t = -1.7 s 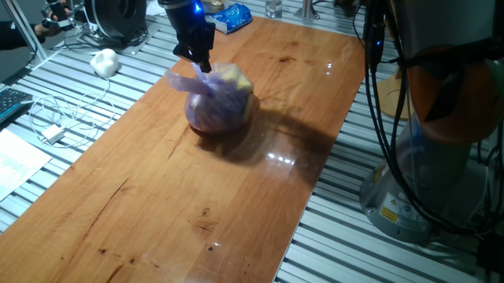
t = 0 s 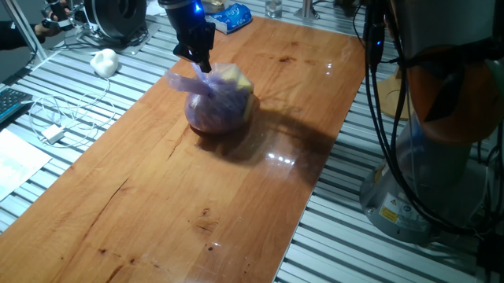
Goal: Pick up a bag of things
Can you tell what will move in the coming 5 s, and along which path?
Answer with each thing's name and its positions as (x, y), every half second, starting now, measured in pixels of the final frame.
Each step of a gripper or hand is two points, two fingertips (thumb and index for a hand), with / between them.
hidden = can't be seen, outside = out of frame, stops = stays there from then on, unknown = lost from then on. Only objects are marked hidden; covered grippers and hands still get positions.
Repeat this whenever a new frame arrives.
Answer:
human hand on the left: (52, 23)/(60, 28) (52, 23)/(60, 28) (52, 23)/(60, 28) (52, 23)/(60, 28) (52, 23)/(60, 28) (52, 23)/(60, 28) (52, 23)/(60, 28) (52, 22)/(59, 28) (45, 16)/(53, 21) (38, 9)/(46, 15) outside

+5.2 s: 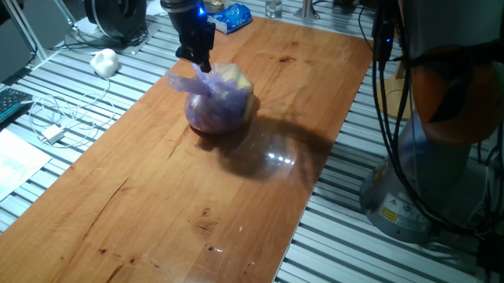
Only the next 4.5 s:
purple plastic bag of things: (217, 97) (217, 97) (217, 97) (217, 97) (217, 98) (217, 98) (217, 98) (217, 97) (211, 93) (216, 80)
gripper: (206, 70)/(206, 70) (206, 70)/(212, 63) (200, 68)/(214, 55) (189, 75)/(211, 58) (191, 85)/(212, 67) (196, 96)/(216, 79) (201, 95)/(211, 84) (203, 90)/(206, 86) (202, 77)/(203, 76) (207, 63)/(209, 62)

